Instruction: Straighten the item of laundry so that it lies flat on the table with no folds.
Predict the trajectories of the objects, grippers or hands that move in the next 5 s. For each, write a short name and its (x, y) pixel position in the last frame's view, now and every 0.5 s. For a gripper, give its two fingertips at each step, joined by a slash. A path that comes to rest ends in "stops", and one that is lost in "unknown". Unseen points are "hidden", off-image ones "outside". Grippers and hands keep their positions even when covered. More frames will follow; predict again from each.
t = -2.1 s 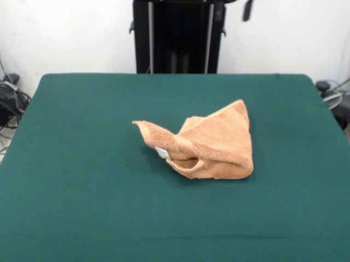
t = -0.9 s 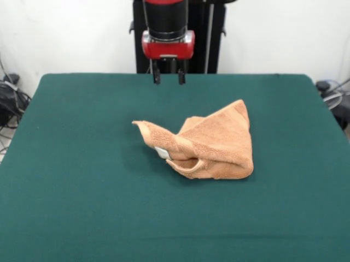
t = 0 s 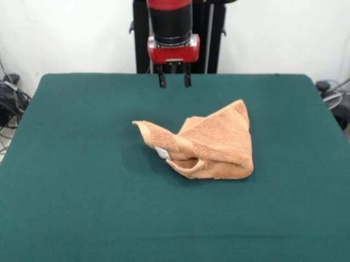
gripper: (187, 87)/(169, 88) (186, 86)/(168, 87) (164, 86)/(147, 87) (154, 90)/(138, 91) (157, 93)/(142, 95) (152, 93)/(135, 94) (147, 90)/(131, 91) (156, 93)/(139, 94) (162, 107)/(145, 108) (163, 113)/(145, 115) (161, 114)/(143, 116)

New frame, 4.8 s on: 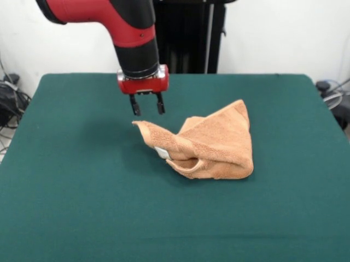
gripper: (160, 114)/(143, 116) (162, 114)/(144, 116) (165, 117)/(147, 119) (163, 124)/(145, 126) (158, 132)/(140, 133) (158, 133)/(139, 134) (158, 133)/(139, 134) (160, 134)/(141, 135) (163, 138)/(144, 139) (163, 139)/(144, 140) (163, 136)/(144, 137)

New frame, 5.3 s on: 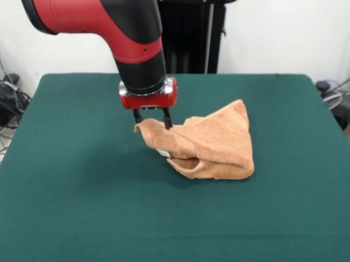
orange towel: (206, 144) (204, 144) (203, 144) (202, 144) (185, 133) (162, 120) (144, 113) (136, 113) (107, 106) (94, 105) (110, 109)
gripper: (166, 129)/(147, 131) (167, 130)/(147, 131) (155, 133)/(155, 133) (155, 133)/(155, 133) (151, 119)/(151, 119) (114, 74)/(114, 74) (93, 63)/(93, 63) (90, 66)/(90, 66) (51, 54)/(51, 54) (30, 54)/(30, 54) (70, 46)/(70, 46)

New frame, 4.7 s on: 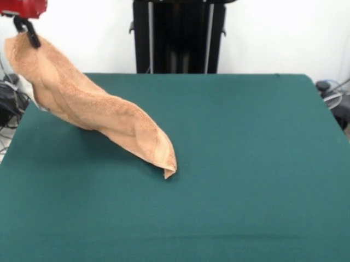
orange towel: (91, 104) (118, 112) (135, 122) (139, 123) (144, 117) (157, 111) (173, 109) (188, 111) (202, 113) (210, 113) (220, 118)
gripper: (34, 46)/(34, 46) (85, 49)/(85, 49) (135, 71)/(135, 71) (150, 75)/(150, 75) (162, 70)/(162, 70) (194, 59)/(194, 59) (214, 58)/(214, 58) (231, 57)/(231, 57) (251, 56)/(251, 56) (262, 54)/(262, 54) (274, 57)/(274, 57)

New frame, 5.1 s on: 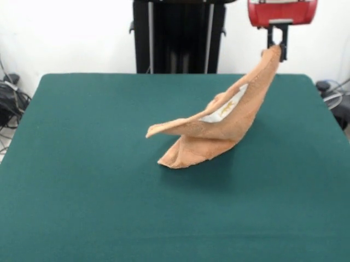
orange towel: (223, 119) (236, 129) (246, 150) (251, 154) (261, 162) stops
gripper: (278, 60)/(278, 60) (304, 74)/(304, 74) (302, 86)/(302, 86) (297, 89)/(291, 88) (303, 90)/(279, 89) (279, 89)/(255, 87) (191, 78)/(171, 73) (153, 69)/(135, 64) (154, 78)/(136, 73) (160, 86)/(142, 82) (162, 92)/(144, 88)

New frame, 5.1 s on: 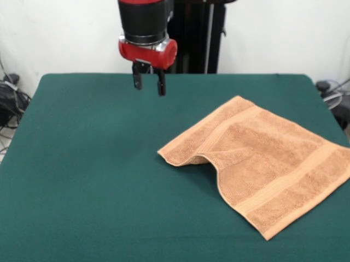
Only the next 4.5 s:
gripper: (160, 95)/(142, 91) (156, 103)/(138, 99) (153, 110)/(135, 105) (161, 120)/(142, 116) (170, 127)/(150, 122) (167, 135)/(147, 131) (168, 147)/(148, 143) (178, 147)/(157, 143) (179, 148)/(158, 143) (176, 157)/(155, 153)

